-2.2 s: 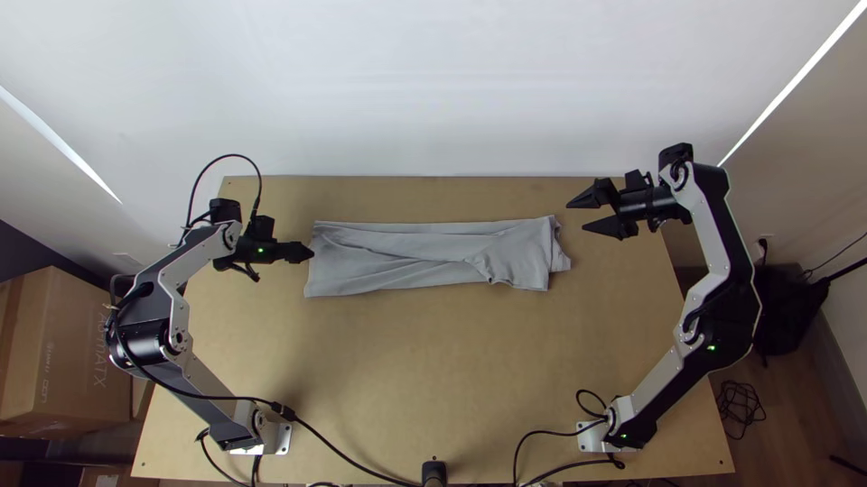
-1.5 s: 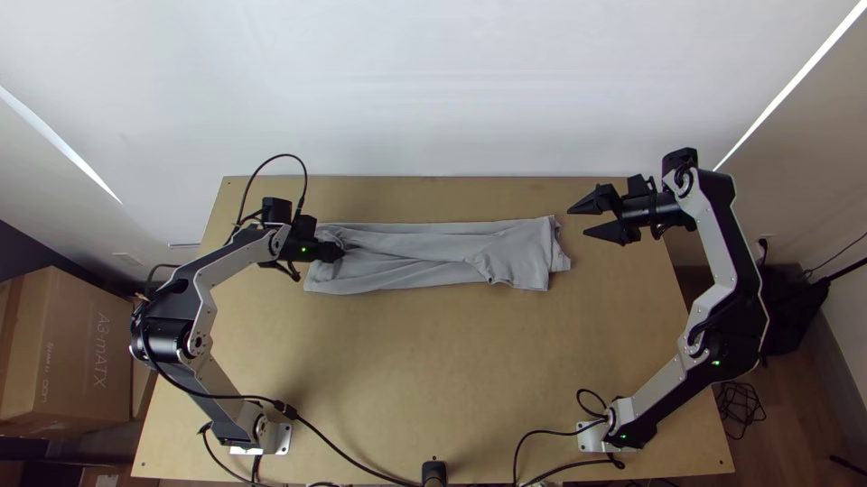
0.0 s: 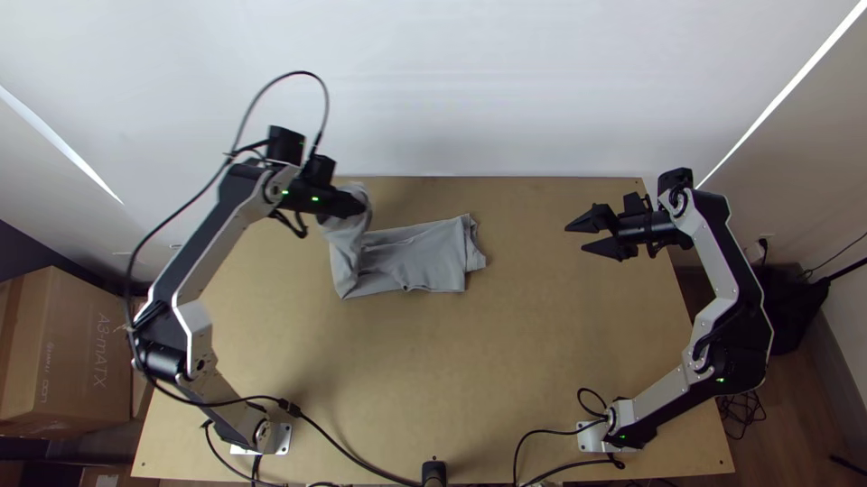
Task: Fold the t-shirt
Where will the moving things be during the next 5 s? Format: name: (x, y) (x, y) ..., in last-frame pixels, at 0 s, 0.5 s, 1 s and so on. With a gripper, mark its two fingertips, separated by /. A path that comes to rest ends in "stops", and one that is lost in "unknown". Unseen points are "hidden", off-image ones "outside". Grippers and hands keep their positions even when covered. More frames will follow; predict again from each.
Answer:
grey t-shirt: (398, 252) (412, 254) (423, 256) (423, 256) (423, 255) (423, 254) (425, 254) (427, 253) (430, 252) (433, 250) (539, 214)
robot's left gripper: (350, 208)/(378, 214) (421, 219)/(450, 229) (460, 213)/(490, 223) (386, 161)/(420, 166) (344, 185)/(378, 186) (312, 185)/(347, 185) (318, 184)/(352, 184) (287, 171)/(323, 169) (269, 171)/(306, 167) (260, 175)/(299, 171) (258, 178)/(297, 174)
robot's right gripper: (562, 227)/(581, 247) (560, 240)/(580, 259) (531, 259)/(555, 271) (493, 227)/(519, 230) (437, 208)/(469, 196) (455, 238)/(487, 225) (498, 250)/(533, 241) (480, 226)/(503, 238) (447, 241)/(469, 247) (454, 240)/(477, 245) (559, 208)/(581, 222)

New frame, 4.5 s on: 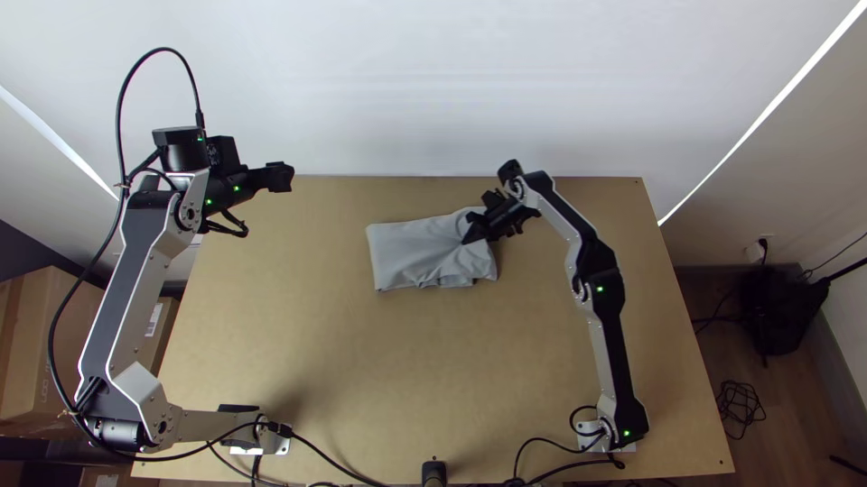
grey t-shirt: (433, 250) (539, 214) (602, 223) (616, 226) stops
robot's left gripper: (260, 175)/(299, 171) (258, 178)/(297, 174) (258, 178)/(297, 174) (254, 183)/(293, 180) (235, 185)/(276, 181) (224, 197)/(267, 197) (203, 233)/(250, 236) (207, 281)/(253, 281) (229, 292)/(270, 290) (234, 293)/(274, 290) (238, 296)/(277, 293)
robot's right gripper: (454, 240)/(477, 245) (559, 208)/(581, 222) (631, 228)/(654, 249) (671, 210)/(700, 232) (677, 223)/(709, 242) (746, 174)/(806, 193) (762, 227)/(837, 249) (706, 267)/(774, 278) (676, 274)/(729, 282) (601, 286)/(644, 287) (606, 291)/(649, 296)

